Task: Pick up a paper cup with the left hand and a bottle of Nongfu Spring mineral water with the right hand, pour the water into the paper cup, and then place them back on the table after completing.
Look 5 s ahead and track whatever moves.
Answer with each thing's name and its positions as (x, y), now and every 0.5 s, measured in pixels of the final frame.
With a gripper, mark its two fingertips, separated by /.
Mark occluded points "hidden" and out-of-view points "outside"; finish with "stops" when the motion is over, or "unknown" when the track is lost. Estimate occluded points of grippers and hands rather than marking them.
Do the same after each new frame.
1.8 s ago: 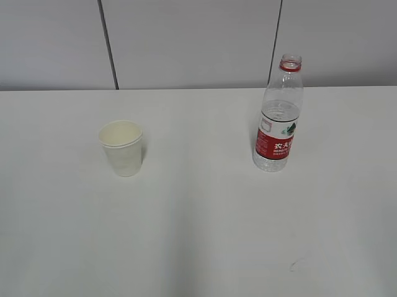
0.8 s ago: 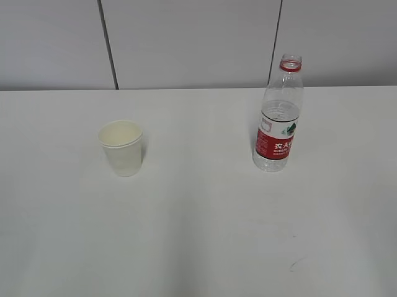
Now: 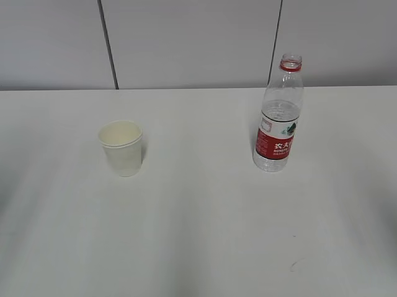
robot's left gripper: outside outside outside (4, 125)/(18, 129) (36, 138)/(65, 147) (62, 167)/(89, 178) (98, 157)/(121, 169) (120, 145)/(142, 155) (122, 142)/(140, 150) stops
robot's right gripper: outside outside outside outside outside outside outside outside outside outside (380, 114)/outside

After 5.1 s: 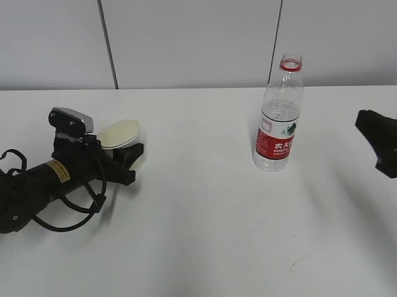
white paper cup: (123, 147) (123, 147) (124, 147) (124, 147) (124, 148) (125, 148) (141, 156) (166, 168) (191, 180) (200, 186) (201, 174)
clear water bottle with red label: (279, 118) (279, 118) (279, 118) (279, 118) (279, 118) (279, 118) (277, 117) (273, 117) (269, 116) (266, 115) (267, 106)
robot's left gripper: (124, 142)/(139, 149) (124, 142)/(139, 149) (124, 142)/(139, 149) (126, 143)/(141, 151) (127, 143)/(141, 151) (127, 143)/(141, 151) (133, 147)/(147, 155) (167, 162)/(179, 174) (194, 175)/(207, 188) (203, 180)/(216, 194) (206, 168)/(219, 182)
robot's right gripper: (361, 117)/(395, 109) (314, 138)/(342, 132) (315, 143)/(342, 138) (291, 132)/(325, 123) (269, 136)/(299, 127) (259, 132)/(287, 124) (263, 131)/(282, 126) (263, 133)/(280, 124) (260, 133)/(276, 120) (260, 131)/(274, 113) (262, 119)/(275, 98)

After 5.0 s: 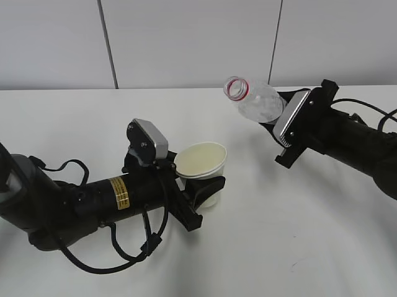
white paper cup: (201, 174) (203, 175) (203, 175) (204, 175) (204, 176) (205, 177) (205, 177) (206, 179) stops
robot's left gripper: (206, 168)/(219, 182) (208, 169)/(222, 183) (208, 169)/(222, 183) (208, 169)/(222, 183) (208, 169)/(222, 183) (209, 170)/(222, 185) (210, 171)/(223, 186) (210, 171)/(223, 186) (212, 173)/(224, 189) stops
robot's right gripper: (262, 119)/(275, 98) (267, 117)/(277, 94) (269, 114)/(277, 91) (270, 111)/(279, 88) (271, 111)/(279, 88) (271, 109)/(278, 86) (272, 108)/(278, 85) stops

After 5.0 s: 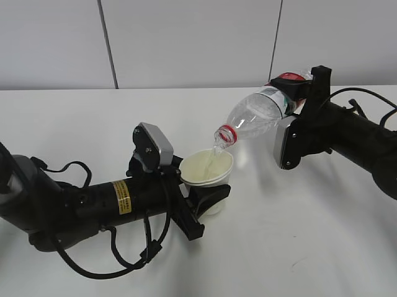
white paper cup: (207, 181) (207, 182) (207, 182) (207, 182) (206, 181) (205, 180) (203, 177) (200, 174) (189, 165) (152, 148) (117, 138)
clear water bottle with red label: (265, 106) (265, 106) (265, 105) (265, 105) (266, 104) (269, 101) (276, 96) (286, 92) (291, 98) (293, 101) (293, 101)
robot's left gripper: (212, 174)/(224, 189) (212, 174)/(224, 190) (212, 175)/(224, 190) (212, 175)/(224, 190) (211, 175)/(224, 190) (210, 173)/(223, 188) (208, 171)/(221, 185) (206, 168)/(220, 182) (197, 161)/(211, 173) (154, 141)/(169, 149) (119, 134)/(134, 141)
robot's right gripper: (273, 105)/(277, 83) (273, 105)/(277, 83) (273, 104)/(277, 82) (273, 104)/(277, 82) (272, 105)/(278, 82) (271, 105)/(279, 83) (273, 102)/(289, 83) (272, 110)/(292, 99) (274, 119)/(293, 113) stops

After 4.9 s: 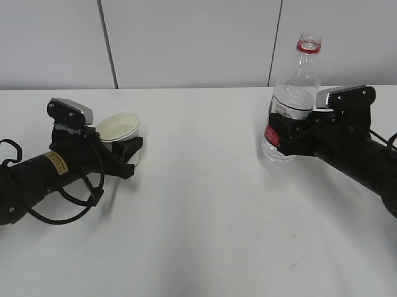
white paper cup: (121, 140) (98, 133) (97, 136) stops
clear water bottle with red label: (293, 101) (293, 101) (293, 101) (293, 101) (293, 101) (292, 107) (289, 117) (291, 121) (292, 124) (301, 133) (300, 134)
robot's left gripper: (123, 135)/(138, 142) (98, 130)/(114, 135) (97, 133)/(113, 139) (94, 132)/(116, 139) (87, 133)/(113, 141) (71, 153)/(99, 161) (68, 154)/(97, 162) (68, 154)/(97, 162) (70, 155)/(98, 163) (68, 151)/(97, 160) (69, 151)/(97, 160)
robot's right gripper: (274, 119)/(293, 114) (274, 119)/(293, 114) (274, 119)/(293, 114) (274, 119)/(293, 114) (274, 119)/(293, 114) (274, 124)/(293, 119) (272, 134)/(291, 130) (273, 139)/(293, 134) (269, 140)/(297, 134) (279, 153)/(308, 146) (279, 153)/(305, 146)

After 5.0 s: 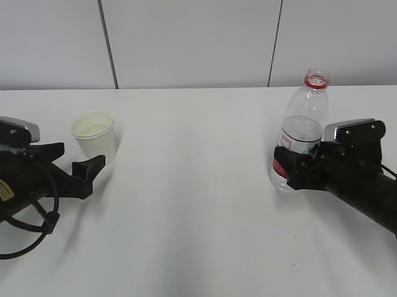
robot's left gripper: (69, 151)/(97, 160) (69, 151)/(97, 160) (69, 151)/(97, 160) (65, 155)/(93, 164) (54, 158)/(82, 168) (37, 176)/(67, 183) (4, 169)/(36, 172) outside outside outside outside
robot's right gripper: (279, 153)/(305, 146) (277, 159)/(307, 150) (289, 168)/(321, 160) (301, 174)/(334, 167) (300, 190)/(330, 183) (319, 202)/(351, 194) (364, 205)/outside outside outside outside outside

